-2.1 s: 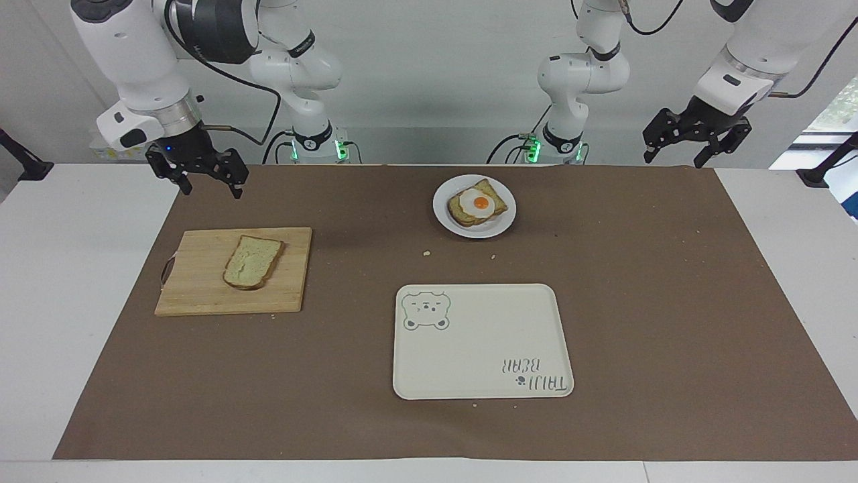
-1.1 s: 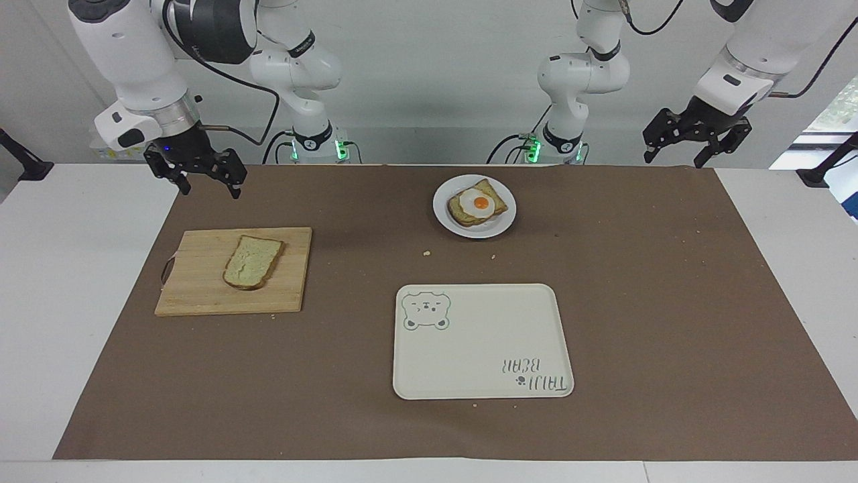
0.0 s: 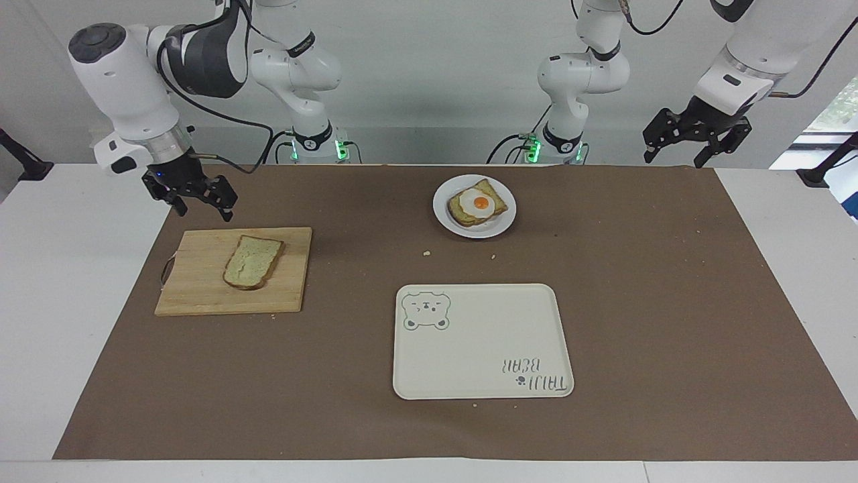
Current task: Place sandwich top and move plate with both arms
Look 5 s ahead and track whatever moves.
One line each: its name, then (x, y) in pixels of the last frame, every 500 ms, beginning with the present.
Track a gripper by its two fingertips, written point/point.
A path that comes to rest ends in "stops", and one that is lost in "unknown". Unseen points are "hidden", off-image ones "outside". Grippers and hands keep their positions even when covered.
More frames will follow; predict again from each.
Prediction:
plain bread slice: (253, 262) (253, 262) (253, 262) (253, 262) (252, 263) (262, 260) (320, 239) (415, 218) (473, 205) (481, 207) (481, 207)
robot's right gripper: (186, 211)/(228, 216) (196, 237)/(231, 240) (206, 246)/(236, 252) (218, 256)/(240, 260) (234, 263)/(240, 264) (239, 255)/(241, 256) (302, 239)/(305, 238) (399, 220)/(402, 219) (460, 203)/(463, 203) (459, 209)/(471, 208) (448, 207)/(476, 204)

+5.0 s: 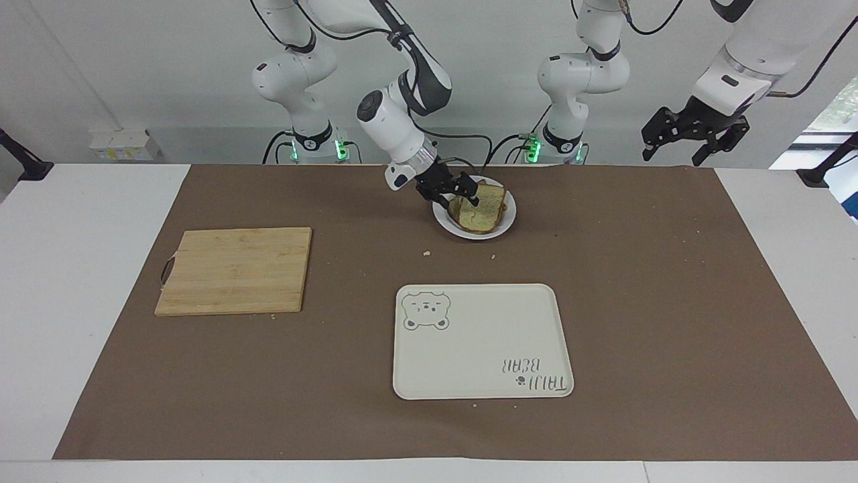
plain bread slice: (481, 207) (481, 207) (481, 207) (481, 207) (481, 207) (481, 207) (479, 207) (476, 205) (488, 220) (512, 253) (515, 321)
white round plate: (475, 207) (475, 207) (475, 207) (475, 207) (475, 207) (475, 207) (472, 207) (469, 207) (481, 220) (504, 253) (507, 322)
bread slice with fried egg: (477, 204) (477, 204) (477, 204) (477, 204) (477, 204) (477, 204) (475, 204) (472, 203) (484, 216) (506, 249) (507, 315)
robot's left gripper: (649, 157)/(695, 161) (618, 153)/(657, 162) (565, 186)/(593, 197) (539, 190)/(558, 205) (529, 195)/(539, 205) (514, 199)/(524, 208) (504, 201)/(511, 206) (503, 201)/(503, 202) (516, 210)/(516, 211) (541, 236)/(541, 237) (538, 296)/(539, 296)
robot's right gripper: (448, 207)/(476, 204) (424, 210)/(457, 204) (370, 209)/(409, 204) (287, 200)/(332, 198) (223, 177)/(269, 179) (198, 166)/(242, 170) stops

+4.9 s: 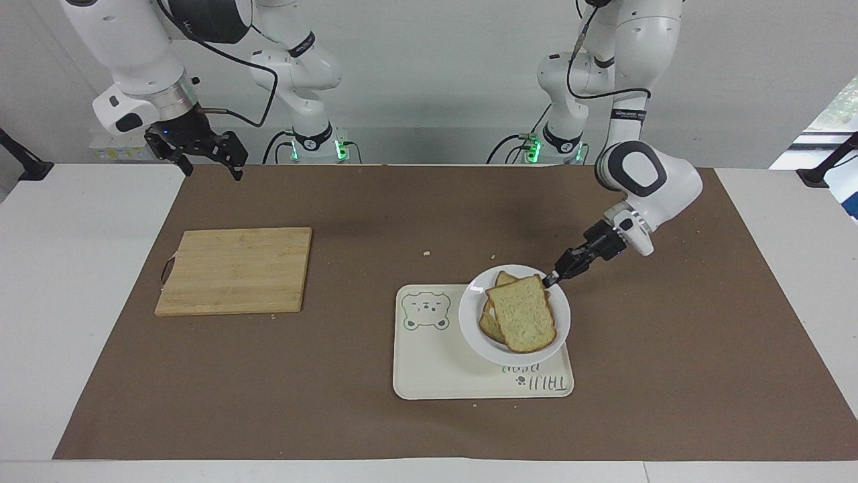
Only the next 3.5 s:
plain bread slice: (521, 314) (488, 349) (488, 357) stops
white round plate: (513, 315) (481, 350) stops
bread slice with fried egg: (513, 309) (480, 344) stops
robot's left gripper: (546, 286)/(547, 286) (512, 320)/(513, 320) (516, 312)/(528, 315) (549, 296)/(573, 305) (609, 258)/(649, 270) (651, 198)/(700, 209) (669, 146)/(719, 156) (680, 140)/(727, 148)

